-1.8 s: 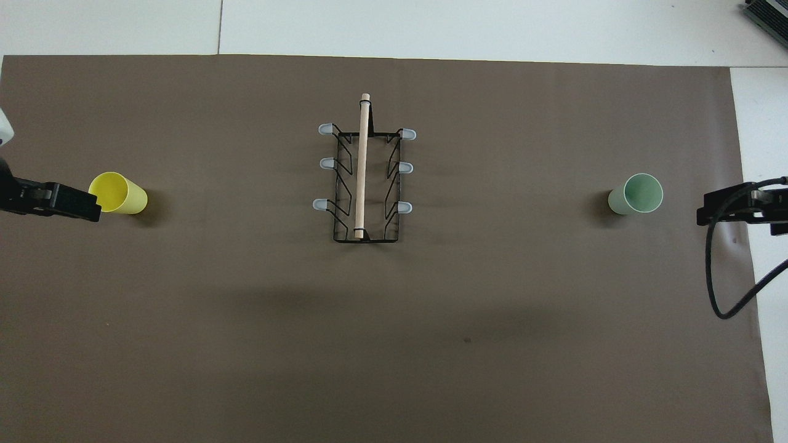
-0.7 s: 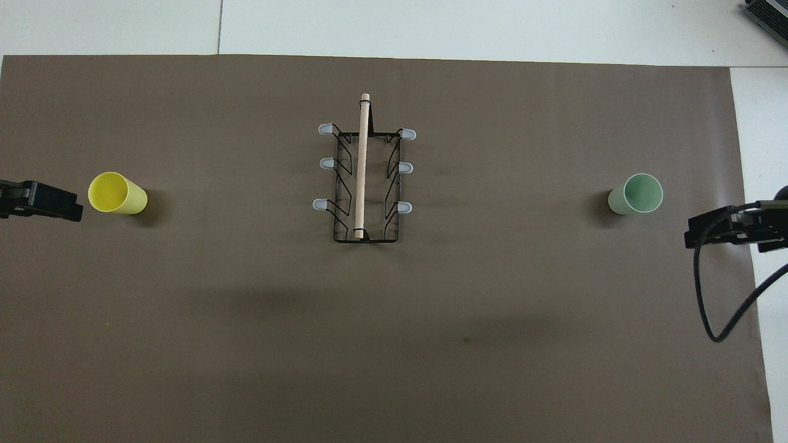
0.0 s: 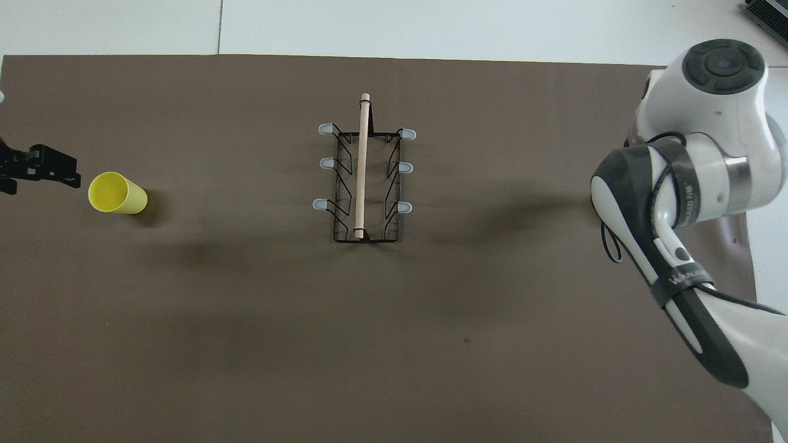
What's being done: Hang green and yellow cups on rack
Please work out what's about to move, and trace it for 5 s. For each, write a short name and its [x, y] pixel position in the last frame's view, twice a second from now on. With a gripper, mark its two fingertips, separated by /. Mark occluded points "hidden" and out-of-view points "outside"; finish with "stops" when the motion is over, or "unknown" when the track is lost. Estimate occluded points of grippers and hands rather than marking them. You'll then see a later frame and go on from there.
pale green cup: hidden hidden hidden [637, 194] [638, 193] [639, 192] [641, 192] [650, 197] [644, 193] hidden [559, 175]
robot's left gripper: [73, 180]/[14, 188] [67, 160]/[24, 186] [65, 138]/[35, 176] [64, 145]/[53, 188] [64, 156]/[66, 198] [72, 173]/[79, 212] [95, 187]/[106, 226] [110, 191]/[126, 227] [118, 182]/[136, 218] [123, 176]/[141, 213] [127, 176]/[141, 203]
robot's right gripper: [655, 161]/[611, 188] [616, 145]/[603, 190] [606, 156]/[613, 198] [616, 168]/[624, 210] [622, 168]/[629, 210] [622, 174]/[630, 215] [630, 176]/[639, 217] [639, 180]/[645, 209] [628, 172]/[625, 202] [590, 161]/[576, 190] [570, 159]/[550, 184]

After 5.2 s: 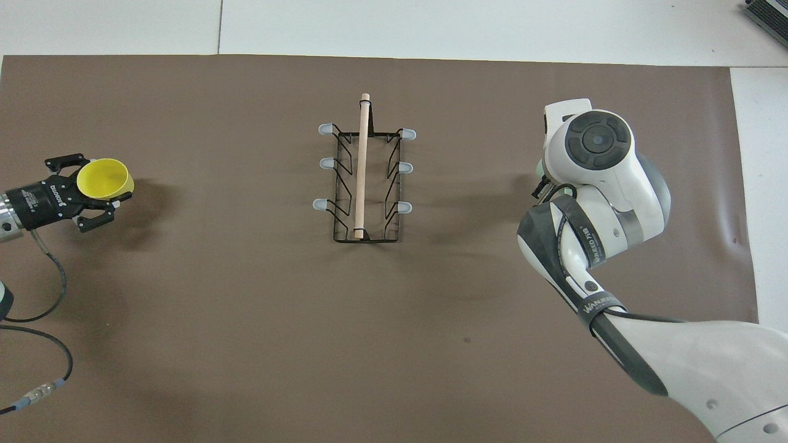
yellow cup: [106, 180] [52, 165] [42, 167] [85, 178] [149, 148] [196, 122] [236, 96] [259, 109] [282, 141] [291, 163] [296, 182]
pale green cup: [559, 175] [548, 173] [537, 166] [516, 150] [496, 142] [468, 148] [429, 168] [417, 179] [410, 188] [408, 191] [405, 200]
robot's left gripper: [115, 164]/[130, 193] [61, 146]/[74, 181] [61, 147]/[66, 186] [137, 168]/[114, 197] [175, 137]/[144, 159] [222, 99]/[189, 115] [253, 86]/[216, 94] [274, 86]/[237, 98] [299, 119]/[266, 136] [310, 157]/[278, 172] [316, 168]/[284, 184]
robot's right gripper: [569, 159]/[549, 184] [558, 161]/[536, 184] [537, 147]/[511, 167] [515, 130]/[488, 148] [491, 115]/[469, 135] [471, 125]/[451, 148] [427, 145]/[406, 169] [416, 154]/[398, 179] [408, 164]/[392, 190] [406, 171]/[390, 196] [405, 177]/[389, 203]

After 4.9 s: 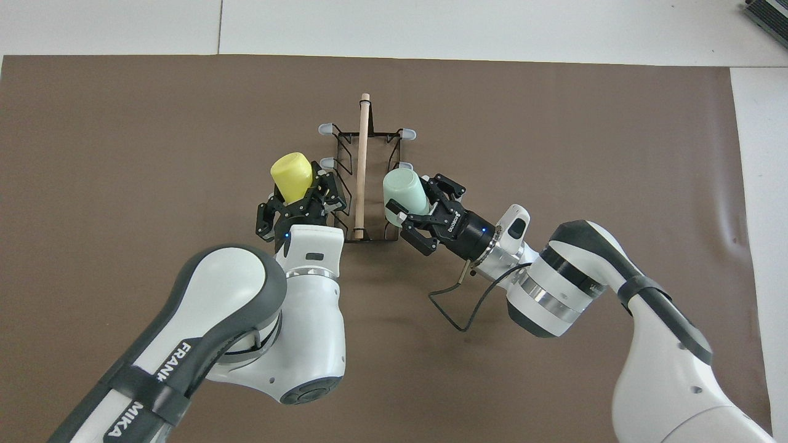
yellow cup: [294, 180] [305, 192] [319, 207] [324, 209] stops
pale green cup: [405, 197] [402, 212] stops
robot's left gripper: [314, 166]/[282, 182] [335, 186]/[303, 200] [342, 190]/[302, 207] [335, 166]/[292, 186] [310, 115]/[272, 146] [284, 67]/[252, 109] [245, 56]/[205, 93] [202, 81]/[149, 101] [141, 139]/[78, 138] [110, 168]/[46, 165] [81, 185]/[18, 182]
robot's right gripper: [405, 177]/[389, 202] [412, 174]/[390, 210] [442, 155]/[417, 193] [570, 131]/[548, 180] [632, 117]/[619, 174] [613, 124]/[588, 175] [646, 131]/[591, 156] [742, 172]/[669, 173] [765, 220]/[694, 211] [771, 224]/[700, 217] [782, 226]/[712, 218]

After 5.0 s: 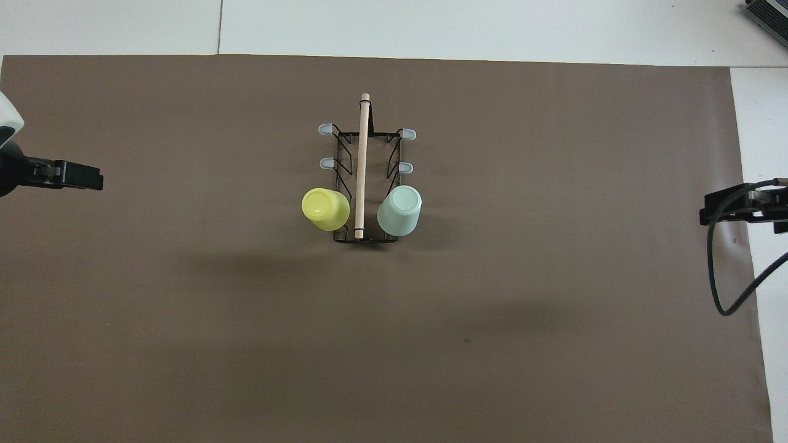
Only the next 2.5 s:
robot's left gripper: [83, 184]/[20, 182] [69, 189]/[1, 185] [58, 199]/outside [55, 206]/outside [57, 206]/outside [67, 206]/outside

